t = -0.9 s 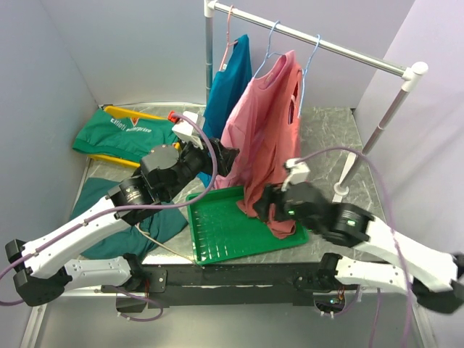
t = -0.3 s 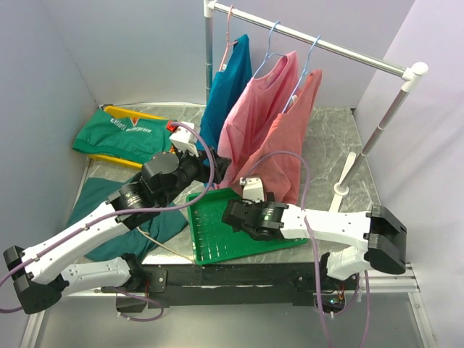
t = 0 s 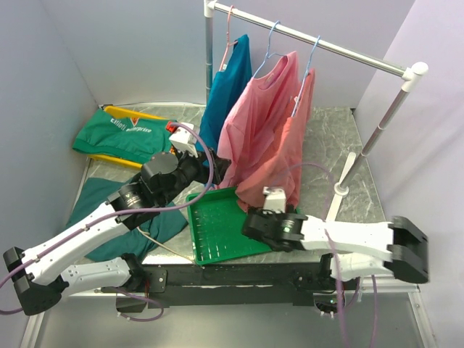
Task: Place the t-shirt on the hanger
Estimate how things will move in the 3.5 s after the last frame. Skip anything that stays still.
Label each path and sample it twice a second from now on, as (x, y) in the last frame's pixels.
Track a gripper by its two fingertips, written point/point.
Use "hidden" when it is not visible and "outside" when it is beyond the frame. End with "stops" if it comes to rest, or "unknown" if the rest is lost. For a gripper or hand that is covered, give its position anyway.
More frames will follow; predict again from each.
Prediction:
salmon red t-shirt: (284, 152) (282, 150) (279, 143) (286, 131) (293, 119) (287, 114) (287, 127) (289, 136)
light blue wire hanger: (304, 80) (305, 80) (304, 80) (304, 77) (300, 69) (292, 65) stops
pink t-shirt: (255, 122) (254, 121) (254, 121) (254, 121) (254, 122) (257, 130) stops
robot's left gripper: (209, 154)/(230, 160) (212, 157)/(231, 163) (211, 156)/(231, 162) (211, 156)/(230, 162) (210, 158)/(230, 164) (209, 157)/(229, 163) (209, 157)/(231, 164) (208, 174)/(231, 179)
robot's right gripper: (255, 226)/(281, 224) (257, 218)/(281, 221) (269, 211)/(269, 211) (288, 176)/(288, 176) (302, 158)/(302, 158) (284, 171)/(303, 179) (276, 190)/(296, 198) (278, 194)/(296, 199)

